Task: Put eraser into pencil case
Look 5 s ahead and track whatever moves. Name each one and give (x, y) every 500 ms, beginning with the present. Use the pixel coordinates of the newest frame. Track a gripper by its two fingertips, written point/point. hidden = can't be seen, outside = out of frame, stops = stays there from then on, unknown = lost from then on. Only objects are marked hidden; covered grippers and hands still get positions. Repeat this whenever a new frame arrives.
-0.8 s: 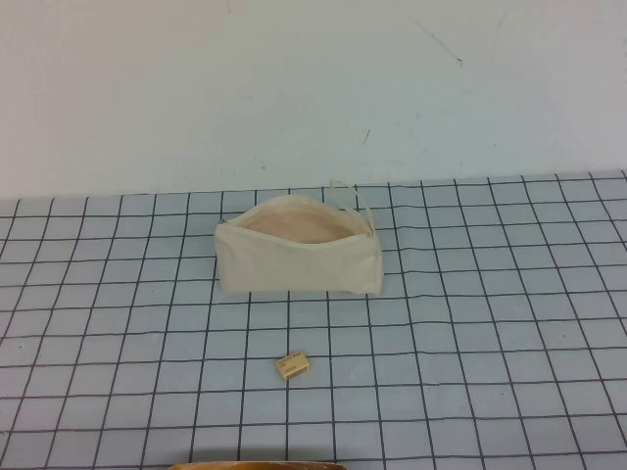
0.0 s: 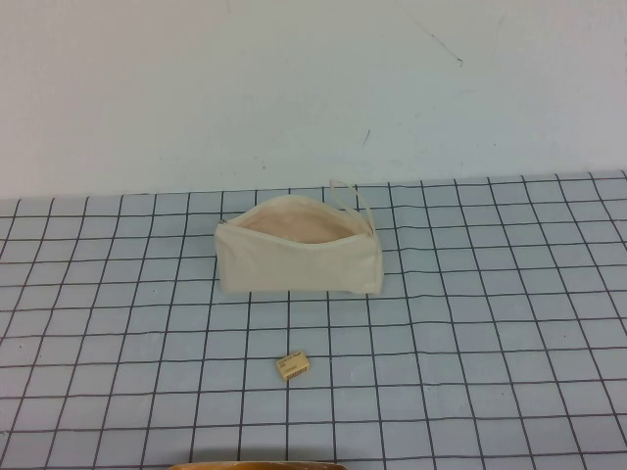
robot's right gripper: outside outside outside outside (538, 375)/(538, 375) (359, 361)/(359, 360) (266, 409)/(287, 358) (286, 376)/(322, 339) (263, 385)/(300, 358) (273, 379)/(307, 351) (264, 299)/(272, 292)

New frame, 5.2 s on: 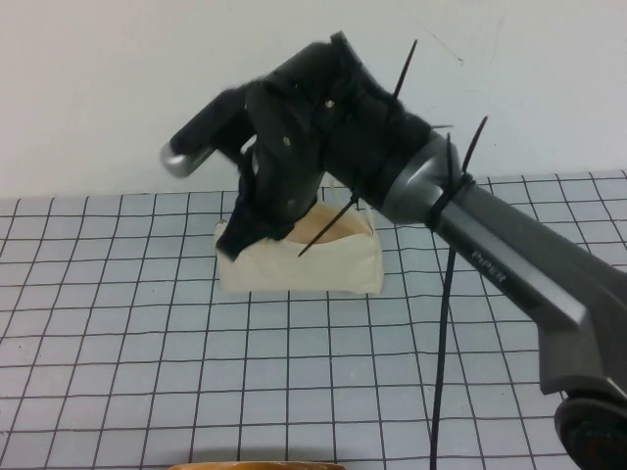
robot's right gripper: (267, 230)/(275, 222) (285, 207)/(311, 186) (306, 128)/(307, 127) (293, 38)/(293, 38) outside outside outside outside outside outside outside

